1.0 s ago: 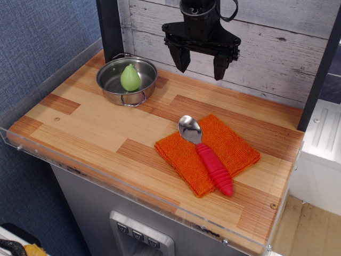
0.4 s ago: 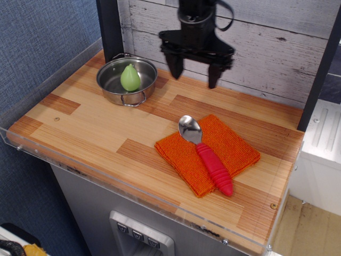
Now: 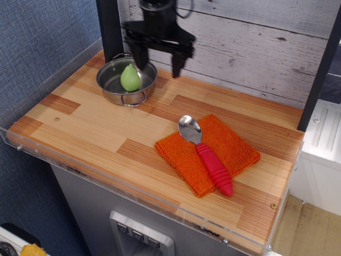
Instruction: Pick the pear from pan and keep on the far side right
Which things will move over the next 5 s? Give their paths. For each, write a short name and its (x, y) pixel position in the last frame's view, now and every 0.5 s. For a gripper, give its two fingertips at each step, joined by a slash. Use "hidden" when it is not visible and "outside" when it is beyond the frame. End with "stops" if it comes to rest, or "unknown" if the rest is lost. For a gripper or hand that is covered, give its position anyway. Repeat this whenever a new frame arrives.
green pear: (131, 79) (131, 79) (131, 79) (130, 79) (129, 78) (126, 78) (123, 77) (126, 66) (129, 56) (175, 67) (217, 87)
black robot gripper: (142, 69)/(176, 77) (117, 61)/(151, 67) (107, 63)/(139, 69) (105, 73)/(136, 78) (106, 83)/(137, 89) (106, 86)/(136, 91) (109, 86)/(132, 90) (112, 76)/(137, 80) (115, 66)/(142, 70) (159, 76)/(187, 82) (201, 96)/(229, 103)

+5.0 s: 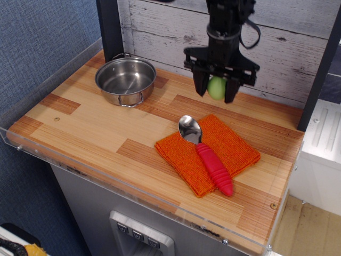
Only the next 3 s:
green pear: (217, 87) (231, 106) (235, 106) stops
black robot gripper: (201, 96)/(229, 103) (214, 114)/(241, 122) (217, 116)/(245, 124) (212, 118)/(246, 129) (206, 106)/(242, 118) (178, 93)/(218, 103) (135, 86)/(176, 95)

